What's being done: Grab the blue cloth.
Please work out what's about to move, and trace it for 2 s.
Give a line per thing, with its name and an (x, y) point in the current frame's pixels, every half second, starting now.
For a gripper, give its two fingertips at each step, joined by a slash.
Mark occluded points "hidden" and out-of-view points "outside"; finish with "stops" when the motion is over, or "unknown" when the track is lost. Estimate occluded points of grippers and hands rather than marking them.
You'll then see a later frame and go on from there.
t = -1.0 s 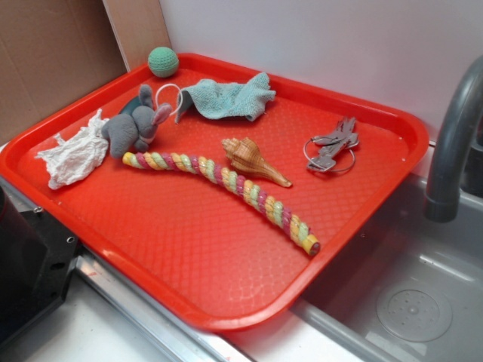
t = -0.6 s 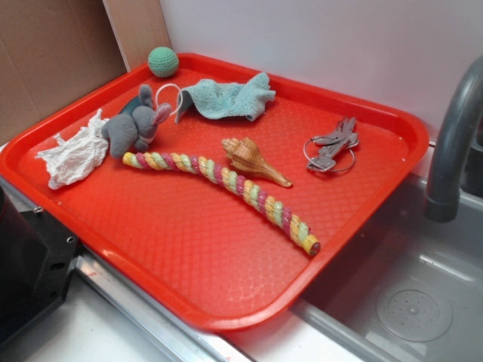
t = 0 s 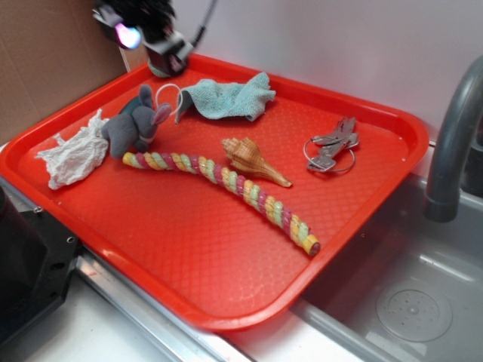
light blue cloth: (226, 98) (227, 98) (228, 97) (234, 94) (194, 75)
robot's right gripper: (127, 47)/(166, 67) (174, 75)/(205, 98) (180, 100)/(212, 118) (199, 104)/(219, 112) (152, 61)/(164, 62)

